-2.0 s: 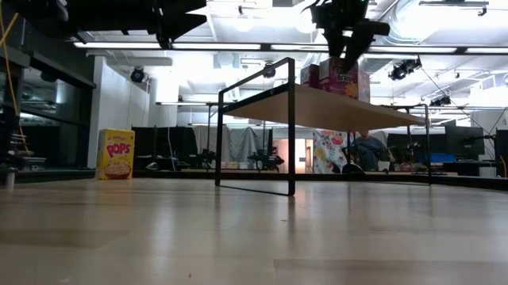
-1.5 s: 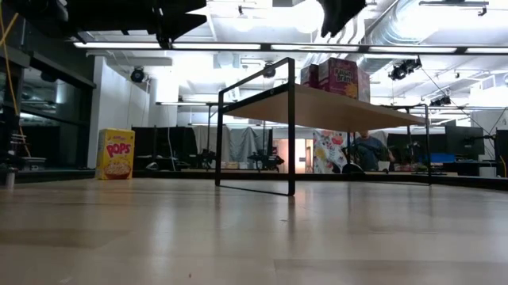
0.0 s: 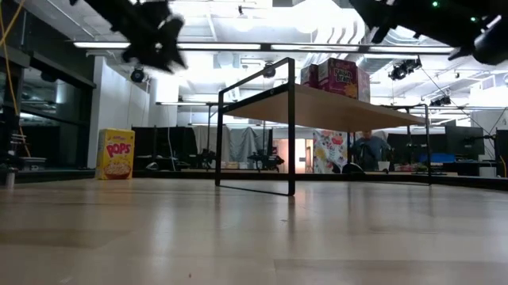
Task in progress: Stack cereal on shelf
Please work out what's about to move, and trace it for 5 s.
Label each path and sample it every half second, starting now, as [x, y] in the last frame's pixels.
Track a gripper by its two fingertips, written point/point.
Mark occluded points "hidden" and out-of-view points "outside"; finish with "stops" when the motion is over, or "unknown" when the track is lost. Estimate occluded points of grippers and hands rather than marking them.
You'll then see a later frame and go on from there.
yellow Pops cereal box: [115, 154] [115, 154] [115, 154] [115, 154] [115, 154] [115, 154] [115, 154] [116, 154] [116, 154] [128, 140] [164, 98]
robot's left gripper: [176, 73]/[188, 69] [118, 93]/[133, 98] [114, 110]/[132, 118] [98, 112]/[121, 123] [104, 119]/[126, 127] [103, 122]/[127, 133] [104, 126]/[129, 139] [107, 136]/[132, 145] [110, 138]/[130, 146] [120, 134]/[132, 138] [156, 79]/[165, 77]
robot's right gripper: outside [315, 3]/[316, 19] [313, 5]/[314, 22] [312, 7]/[313, 24] stops

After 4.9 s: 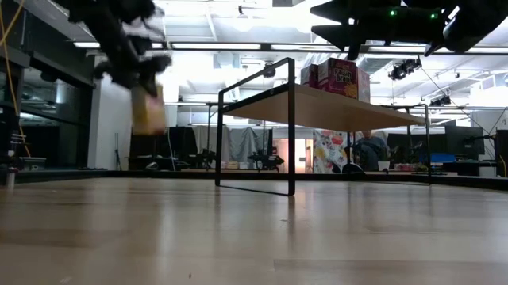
yellow Pops cereal box: [148, 108] [207, 69] [257, 51] [276, 73] [281, 77] [289, 79] stops
robot's left gripper: [145, 97]/[155, 97] [196, 41]/[203, 36] [254, 43]/[262, 39] [275, 68]/[284, 65] [275, 69]/[286, 66] [271, 54]/[284, 47] outside [212, 18]/[212, 0] stops
robot's right gripper: [311, 11]/[312, 27] [312, 8]/[313, 24] [314, 1]/[314, 19] outside/[316, 13] outside/[316, 12] outside/[315, 14] outside/[315, 7] outside outside outside outside

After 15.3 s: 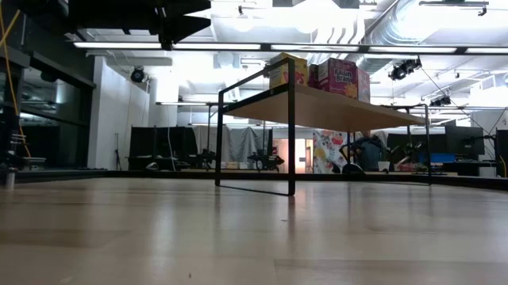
yellow Pops cereal box: hidden hidden hidden hidden hidden hidden hidden hidden [335, 14] [327, 38] [317, 56]
robot's right gripper: outside outside outside outside outside outside outside outside outside [333, 29]/[329, 30] [320, 44]/[316, 45]

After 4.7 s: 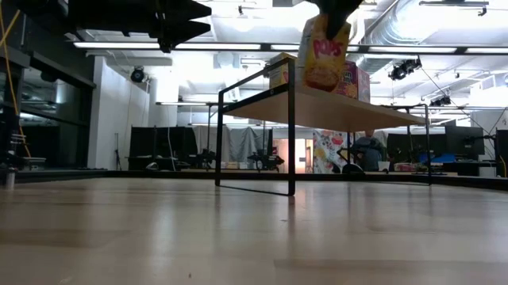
yellow Pops cereal box: [322, 54] [314, 58] [312, 61] [312, 63] [314, 71] stops
robot's right gripper: [329, 40]/[323, 41] [317, 45]/[312, 47] [316, 49]/[311, 51] [314, 49]/[307, 51] [308, 48]/[301, 50] [309, 46]/[299, 48] outside outside [343, 18]/[343, 38] [344, 43]/[341, 61] [331, 76]/[331, 77]

